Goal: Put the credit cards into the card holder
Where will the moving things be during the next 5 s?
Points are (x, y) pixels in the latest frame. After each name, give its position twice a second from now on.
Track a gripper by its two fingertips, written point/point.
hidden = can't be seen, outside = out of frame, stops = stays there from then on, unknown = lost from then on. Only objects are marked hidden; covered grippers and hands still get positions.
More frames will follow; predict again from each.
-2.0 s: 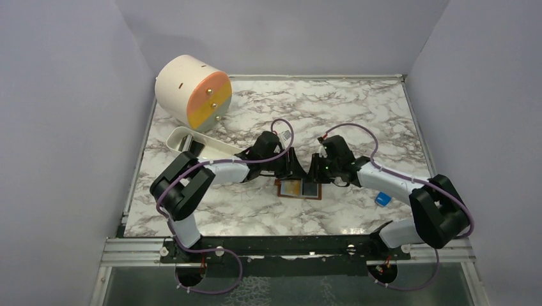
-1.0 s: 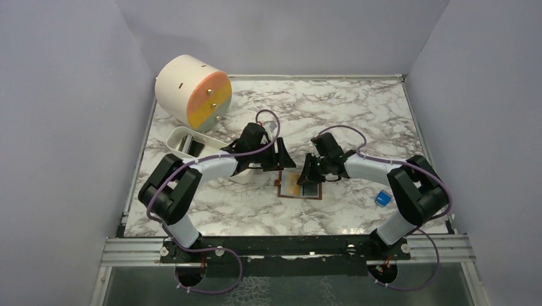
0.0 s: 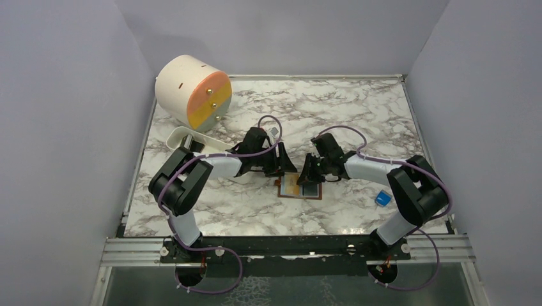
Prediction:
gold credit card: (293, 184) (298, 185) (303, 186) (308, 186) stops
robot's left gripper: (287, 173)/(296, 170) (297, 175)/(305, 171) (302, 179)/(311, 176) (297, 167)/(308, 167) (270, 156)/(283, 157) (278, 169)/(289, 169) (283, 170)/(294, 168) (284, 171)/(295, 169) (283, 174)/(294, 172) (289, 175)/(299, 173) (297, 177)/(308, 175)
robot's right gripper: (298, 182)/(300, 183) (297, 182)/(300, 182) (308, 180)/(312, 180) (316, 176)/(325, 176) (309, 178)/(318, 179) stops

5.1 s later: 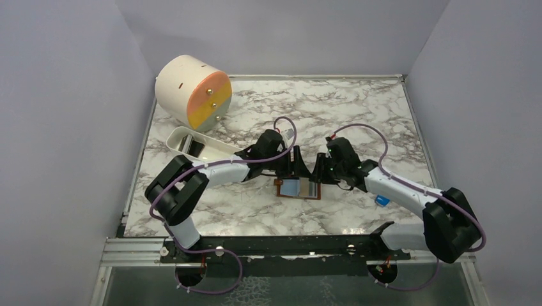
robot's left gripper: (300, 177)/(311, 175) (304, 179)/(315, 177) (275, 148)/(288, 149) (223, 130)/(237, 134) (187, 134)/(200, 136) (181, 143)/(193, 146) (181, 140)/(193, 143) (184, 145)/(191, 147) (180, 142)/(186, 144) stops

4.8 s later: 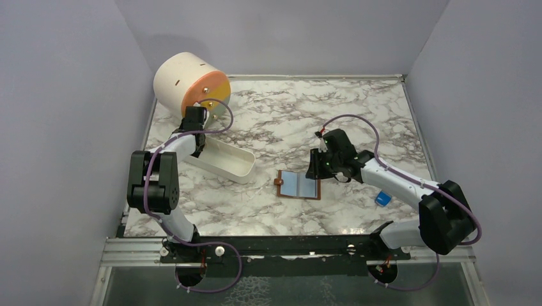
black credit card: hidden hidden hidden hidden hidden hidden hidden hidden (206, 150) (210, 150) (218, 149)
robot's left gripper: (177, 142)/(183, 144) (176, 142)/(183, 144) (176, 140)/(182, 142) (178, 140)/(179, 141) (181, 141)/(181, 141) (186, 143)/(186, 143) (185, 145)/(185, 145) (184, 139)/(184, 139) (196, 136)/(196, 136) (211, 142)/(211, 142) (216, 144)/(216, 144)

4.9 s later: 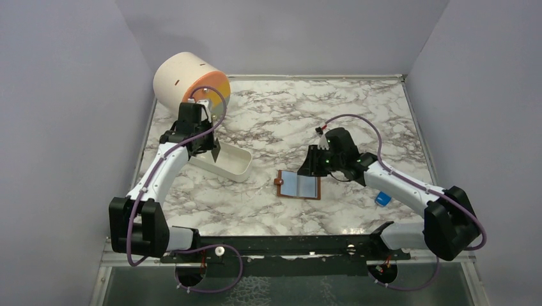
black credit card: (215, 150) (229, 148) (243, 148) (245, 148) (247, 148) (249, 149) (270, 158) (291, 173) (300, 180) stops
robot's left gripper: (215, 143)/(215, 143) (224, 141)/(224, 141) (239, 142)/(239, 142) (244, 141)/(244, 141) (244, 140)/(244, 140) (241, 144)/(244, 141) (237, 150)/(249, 145) (263, 161)/(274, 161) (281, 177)/(285, 178) (278, 186)/(280, 186) (278, 189)/(279, 189)
robot's right gripper: (298, 172)/(303, 172) (283, 167)/(289, 168) (258, 154)/(264, 159) (249, 147)/(253, 153) (250, 148)/(255, 154) (254, 154)/(254, 155) (273, 159)/(273, 160) (303, 175)/(304, 176) (304, 186)/(305, 186) (306, 185)/(307, 185) (307, 181)/(308, 182)

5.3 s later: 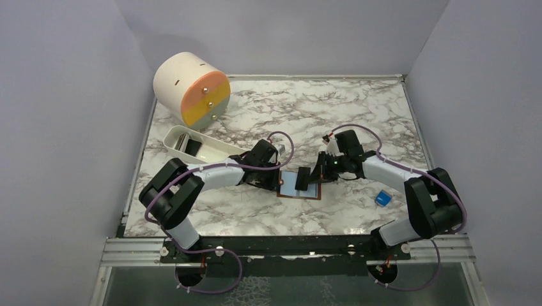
black credit card: (302, 178) (304, 180) (304, 181) (303, 183) (303, 184) (301, 185) (298, 186) (298, 187) stops
robot's right gripper: (308, 181)/(308, 181) (310, 184)/(311, 184) (310, 181)/(311, 181) (309, 186)/(310, 186) (308, 187)/(309, 188) (307, 189)/(308, 189) (305, 188)/(305, 188) (301, 184)/(307, 186) (298, 186)/(304, 187) (294, 188)/(299, 188) (294, 186)/(299, 187)

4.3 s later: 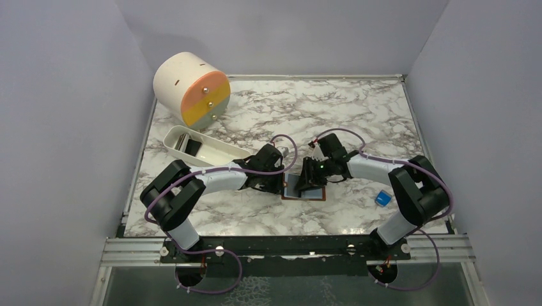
robot's left gripper: (283, 192)/(283, 192) (283, 192)/(284, 192) (280, 190)/(285, 191) (279, 181)/(291, 184) (277, 184)/(287, 187) (280, 187)/(283, 188) (283, 187)/(284, 187) (293, 189)/(294, 189) (293, 192)/(295, 192) (291, 189)/(292, 189) (283, 189)/(286, 190)
robot's right gripper: (296, 188)/(301, 189) (293, 186)/(298, 187) (298, 182)/(306, 182) (308, 179)/(324, 180) (309, 182)/(326, 183) (307, 182)/(323, 184) (301, 181)/(314, 182) (295, 181)/(304, 183) (303, 183)/(308, 184) (306, 187)/(310, 187) (307, 187)/(311, 187)

